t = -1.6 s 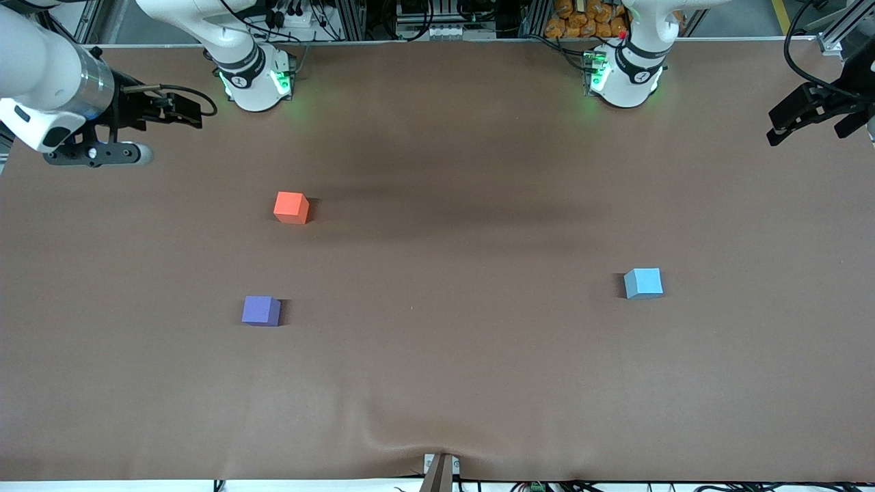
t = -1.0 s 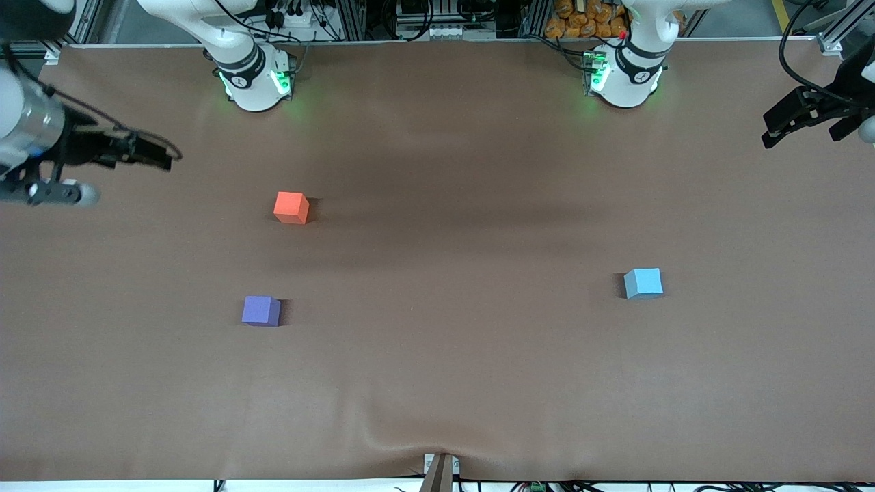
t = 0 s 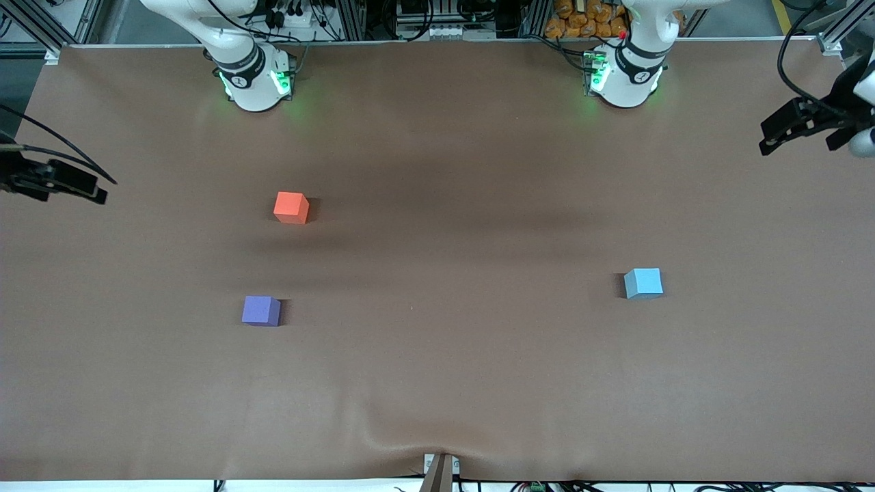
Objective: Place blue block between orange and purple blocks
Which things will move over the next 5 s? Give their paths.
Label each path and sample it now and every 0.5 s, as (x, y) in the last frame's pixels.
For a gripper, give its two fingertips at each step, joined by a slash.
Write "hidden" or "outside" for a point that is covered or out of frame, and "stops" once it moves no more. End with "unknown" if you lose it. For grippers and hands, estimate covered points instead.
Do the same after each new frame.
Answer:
robot's left gripper: (763, 151)/(825, 146) (720, 211)/(773, 209) (661, 267)/(702, 267) (640, 280)/(678, 280) (635, 281)/(671, 280) (632, 284)/(655, 283) (581, 285)/(602, 287) (479, 270)/(500, 275) (400, 255)/(420, 260) (388, 250)/(408, 255) (375, 243)/(409, 252)
robot's right gripper: (53, 197)/(105, 200) (82, 211)/(133, 213) (85, 212)/(136, 213) (84, 199)/(134, 201) (57, 192)/(106, 196) (40, 180)/(91, 179) (38, 174)/(90, 174) (39, 174)/(90, 177) (73, 192)/(120, 194) (143, 224)/(186, 230) (147, 225)/(190, 231)

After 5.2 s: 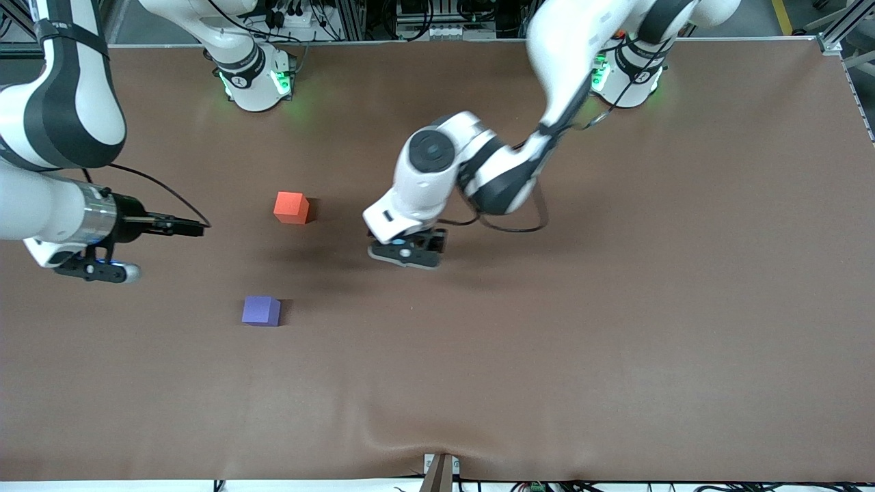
light blue block: hidden hidden (396, 251) (396, 251) (370, 251) (291, 254) (264, 255) (273, 257) stops
robot's left gripper: (383, 244)/(424, 252) (531, 211)/(585, 207) (630, 211)/(686, 201) (685, 216)/(740, 208) (707, 192)/(763, 189) (724, 178)/(779, 180) (723, 177)/(777, 174) (729, 177)/(783, 173) (733, 174)/(786, 167) (730, 171)/(784, 164) (749, 148)/(806, 141)
robot's right gripper: (162, 225)/(203, 230) (282, 229)/(320, 240) (365, 238)/(399, 251) (378, 241)/(411, 251) (371, 244)/(392, 250) (246, 247)/(268, 250) (257, 253)/(276, 255) (262, 256)/(280, 258) (251, 255)/(281, 259) (141, 235)/(185, 242) (75, 220)/(127, 217)

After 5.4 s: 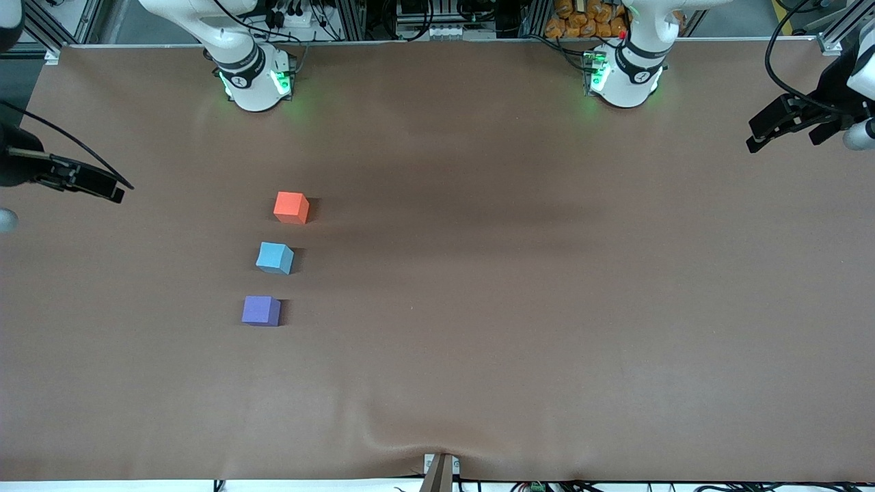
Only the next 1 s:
robot's right gripper: (69, 187)/(120, 198) (72, 178)/(119, 191) (25, 165)/(78, 177)

